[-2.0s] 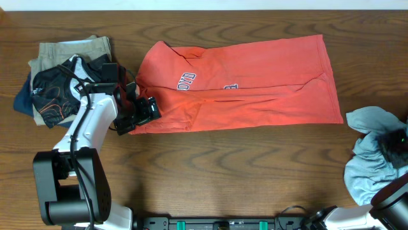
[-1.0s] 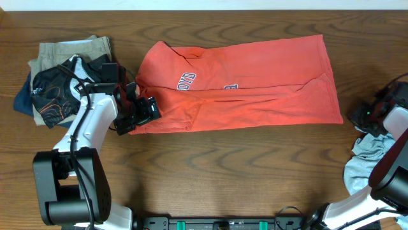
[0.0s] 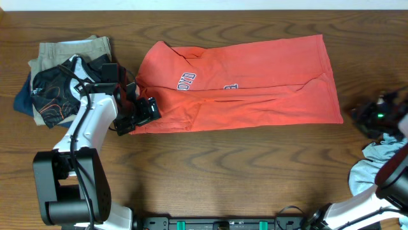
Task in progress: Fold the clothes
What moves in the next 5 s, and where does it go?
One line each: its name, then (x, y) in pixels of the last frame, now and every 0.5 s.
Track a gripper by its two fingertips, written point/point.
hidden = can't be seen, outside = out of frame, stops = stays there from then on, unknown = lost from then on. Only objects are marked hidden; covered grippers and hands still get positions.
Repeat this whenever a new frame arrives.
red t-shirt: (240, 88) (240, 89) (252, 95) (254, 103) (249, 122) stops
robot's left gripper: (135, 127)/(160, 116) (135, 131)/(160, 120) (138, 134)/(162, 123) (157, 134)/(158, 133) (140, 166)/(141, 165) (125, 126)/(146, 116) (161, 74)/(182, 73) (179, 70)/(198, 74) (179, 77)/(197, 82) (187, 82)/(187, 82) (182, 70)/(182, 70)
robot's right gripper: (344, 111)/(353, 122) (332, 125)/(332, 125) (352, 138)/(352, 138) (350, 138)/(350, 138) (350, 148)/(350, 149) (362, 110)/(376, 126) (341, 111)/(354, 123) (339, 116)/(352, 126) (339, 116)/(352, 127) (343, 116)/(351, 122) (344, 106)/(351, 111)

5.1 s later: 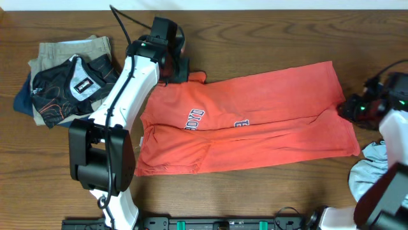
red t-shirt: (249, 123) (249, 123) (249, 124) (248, 126) (245, 139) (244, 146) (242, 146) (241, 146) (239, 146) (236, 146) (232, 146)
robot's left gripper: (180, 78)/(181, 78) (176, 93)/(177, 93) (176, 96)/(177, 96) (174, 96)/(175, 96) (163, 121)/(163, 121) (163, 148)/(165, 148) (161, 146)/(172, 145) (164, 139)/(176, 138) stops
robot's right gripper: (337, 107)/(345, 112) (327, 65)/(341, 71) (323, 60)/(334, 65) (336, 79)/(336, 79) (367, 105)/(367, 105) (363, 118)/(369, 121) (359, 121)/(374, 130) (337, 137)/(356, 147) (348, 139)/(348, 139) (331, 115)/(331, 115) (279, 129)/(279, 129)

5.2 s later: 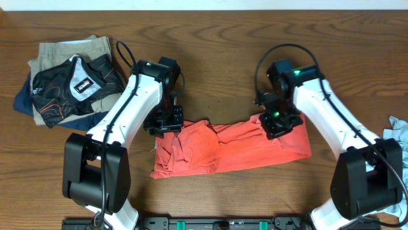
red t-shirt: (231, 146) (230, 146) (229, 146) (230, 146) (217, 145) (190, 139) (210, 140) (222, 141) (222, 146) (223, 151) (223, 155)
robot's left gripper: (165, 137)/(176, 136) (165, 137)/(176, 136) (154, 143)/(177, 141) (155, 157)/(176, 155) (168, 155)/(168, 154) (136, 124)/(137, 123) (222, 130)/(223, 130) (220, 133)/(241, 136) (166, 112)/(191, 107) (155, 110)/(181, 104) (155, 111)/(181, 105)
robot's right gripper: (270, 137)/(270, 137) (248, 145)/(260, 140) (281, 138)/(295, 135) (293, 135)/(309, 134) (303, 134)/(316, 134) (321, 132)/(336, 134) (320, 132)/(335, 134) (312, 130)/(327, 132) (274, 132)/(290, 133) (244, 155)/(244, 155) (243, 176)/(243, 176)

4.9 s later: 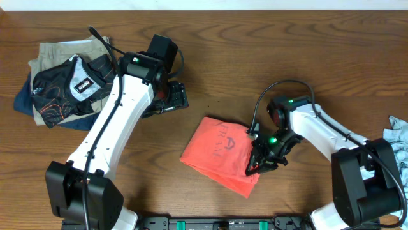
red t-shirt: (223, 155) (222, 157) (219, 163) (220, 164) (220, 164) (230, 161) (250, 154) (259, 142) (265, 132) stops
robot's right gripper: (247, 175)/(248, 175) (227, 165)/(227, 165) (223, 190)/(231, 191) (242, 172)/(252, 172) (242, 160)/(243, 160) (257, 154)/(257, 154) (282, 142)/(282, 142) (278, 122)/(278, 122) (287, 107)/(287, 107) (298, 122)/(311, 122) (266, 96)/(266, 96)

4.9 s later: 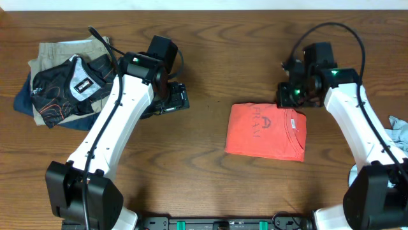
red t-shirt: (266, 132) (266, 132) (267, 133) (269, 134) (270, 134) (270, 134) (262, 142) (231, 144) (231, 145) (232, 146) (222, 134)
robot's left gripper: (153, 113)/(181, 106) (153, 113)/(182, 106) (153, 113)/(181, 107) (157, 114)/(186, 108) (195, 124)/(223, 124) (219, 146)/(246, 154) (215, 144)/(241, 153) (184, 132)/(211, 135) (193, 140)/(220, 139) (194, 144)/(220, 139) (193, 134)/(217, 130)
robot's right gripper: (275, 99)/(275, 99) (247, 106)/(247, 106) (254, 121)/(254, 121) (270, 103)/(273, 103) (305, 106)/(308, 106) (303, 119)/(305, 119) (292, 137)/(293, 138) (263, 147)/(264, 147) (282, 143)/(283, 143) (295, 131)/(298, 132) (295, 131)/(298, 132)

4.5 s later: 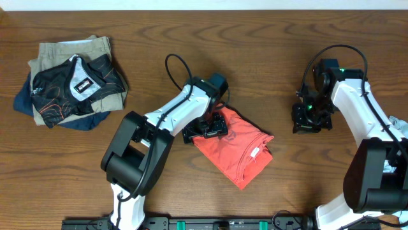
red t-shirt: (232, 146) (222, 134) (212, 121) (204, 112) (205, 112) (207, 112) (197, 109) (163, 85) (136, 53) (94, 47) (63, 59)
robot's left gripper: (194, 144)/(220, 139) (193, 134)/(217, 130) (162, 101)/(186, 92) (158, 112)/(186, 100) (177, 132)/(200, 118) (193, 132)/(205, 125) (195, 131)/(196, 130) (151, 85)/(152, 84) (129, 50)/(129, 50) (82, 25)/(83, 25) (48, 55)/(48, 55)

